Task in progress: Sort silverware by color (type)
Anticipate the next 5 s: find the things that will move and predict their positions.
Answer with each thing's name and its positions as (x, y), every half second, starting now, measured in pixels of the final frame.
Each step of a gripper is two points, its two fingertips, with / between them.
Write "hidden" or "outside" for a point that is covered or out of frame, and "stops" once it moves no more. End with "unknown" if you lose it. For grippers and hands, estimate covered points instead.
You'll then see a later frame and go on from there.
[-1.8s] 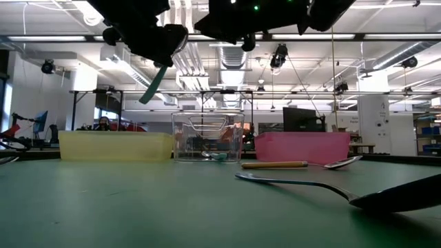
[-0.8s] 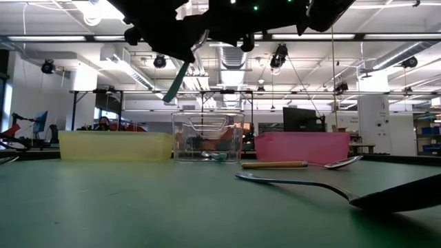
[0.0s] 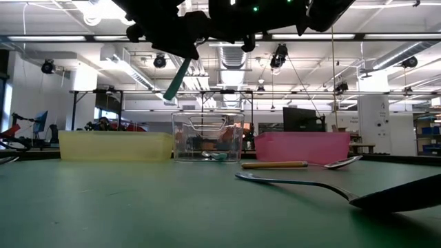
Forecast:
green-handled spoon: (185, 65) (192, 70) (201, 68) (195, 90) (193, 115) (193, 130) (192, 137) (191, 139) stops
robot's left gripper: (190, 57)/(196, 57) (177, 34)/(186, 36) (152, 21)/(157, 18) outside outside stops
robot's right gripper: (199, 31)/(199, 31) (200, 36)/(200, 36) (204, 38)/(204, 38) (198, 63)/(198, 63) (190, 93)/(190, 93) (190, 107)/(190, 107) (190, 117)/(191, 117) (191, 121)/(191, 121) (192, 121)/(192, 122) (192, 122)/(192, 122) (192, 123)/(195, 124)

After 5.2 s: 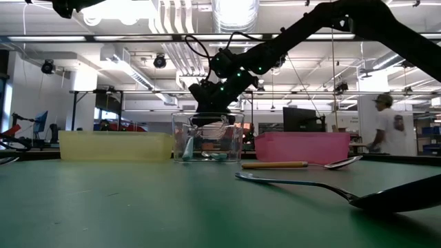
green-handled spoon: (190, 143) (190, 143) (192, 156) stops
robot's left gripper: outside outside outside outside outside outside outside (175, 3)/outside (231, 41)/(236, 35) (273, 96)/(281, 100) (286, 143)/(293, 150)
robot's right gripper: (192, 122)/(195, 124) (191, 122)/(196, 124) (191, 121)/(196, 125) (190, 89)/(195, 92) (211, 46)/(214, 52) (250, 55)/(254, 61) (305, 81)/(305, 84) (359, 115)/(356, 116) (341, 98)/(340, 100) (330, 71)/(330, 75) (330, 80)/(330, 83)

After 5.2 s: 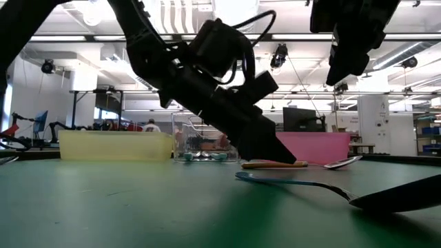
wooden-handled spoon: (302, 164) (302, 164) (302, 164) (302, 165) (290, 125) (240, 76) (209, 42) (211, 41) (213, 41) (215, 52) (226, 61)
robot's left gripper: (286, 150)/(294, 158) (286, 161)/(293, 167) (287, 166)/(294, 172) (289, 169)/(291, 171) (287, 129)/(289, 130) (227, 70)/(229, 70) (206, 40)/(208, 40) (208, 44)/(211, 44) (209, 43)/(212, 43) (208, 44)/(211, 44) (205, 42)/(216, 43)
robot's right gripper: (330, 80)/(330, 83) (328, 79)/(327, 82) (327, 78)/(327, 82) (326, 78)/(325, 82) (312, 60)/(311, 64) outside/(285, 6) (247, 12)/(249, 17) (242, 31)/(248, 39) (229, 35)/(238, 46) (226, 37)/(227, 38) (229, 40)/(229, 40)

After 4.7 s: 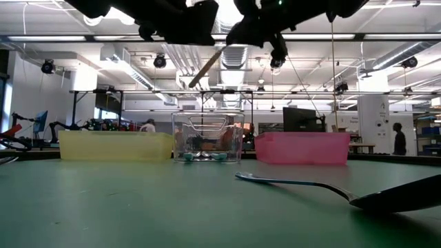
wooden-handled spoon: (216, 59) (232, 62) (249, 65) (258, 73) (275, 100) (277, 129) (278, 138) stops
robot's left gripper: (208, 43)/(213, 43) (204, 33)/(216, 35) outside outside outside (116, 2)/outside outside outside outside stops
robot's right gripper: (228, 39)/(228, 39) (239, 43)/(239, 43) (247, 43)/(247, 43) (250, 56)/(250, 56) (265, 87)/(265, 87) (266, 115)/(266, 116) (266, 125)/(266, 125) (266, 125)/(266, 125) (266, 125)/(266, 125) (265, 128)/(266, 128) (265, 130)/(265, 130)

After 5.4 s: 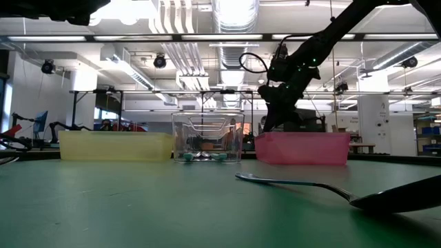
wooden-handled spoon: (278, 141) (278, 141) (279, 146) (283, 158) stops
robot's left gripper: outside (109, 1)/outside (110, 1)/outside (110, 1)/outside (110, 1)/outside outside outside (137, 47)/(136, 38) (119, 87)/(120, 82) (32, 108)/(32, 101) outside
robot's right gripper: (264, 130)/(265, 130) (264, 130)/(264, 130) (264, 130)/(264, 130) (264, 129)/(265, 131) (263, 129)/(265, 130) (259, 106)/(261, 108) (246, 66)/(247, 68) (240, 39)/(240, 41) (247, 25)/(246, 29) (259, 26)/(258, 31) (261, 28)/(260, 32)

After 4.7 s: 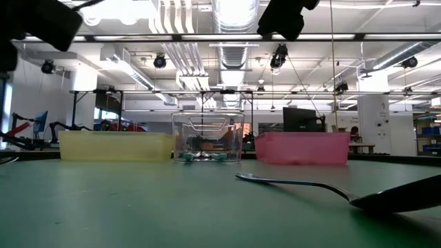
green-handled spoon: (4, 161) (4, 161) (4, 161) (4, 161) (4, 161) (15, 152) (78, 107) (141, 62) (147, 54) (152, 45) (154, 43)
robot's left gripper: outside outside outside outside outside outside (62, 120)/(62, 120) (154, 48)/(154, 48) (157, 52)/(157, 52) (170, 26)/(170, 26) (172, 21)/(172, 21)
robot's right gripper: (262, 28)/(261, 33) (261, 27)/(260, 32) (259, 28)/(259, 33) (257, 26)/(256, 31) (254, 28)/(254, 32) (251, 26)/(251, 30) (233, 22)/(233, 26) (192, 26)/(195, 28) (175, 19)/(183, 27) outside/(167, 9) outside/(166, 1)

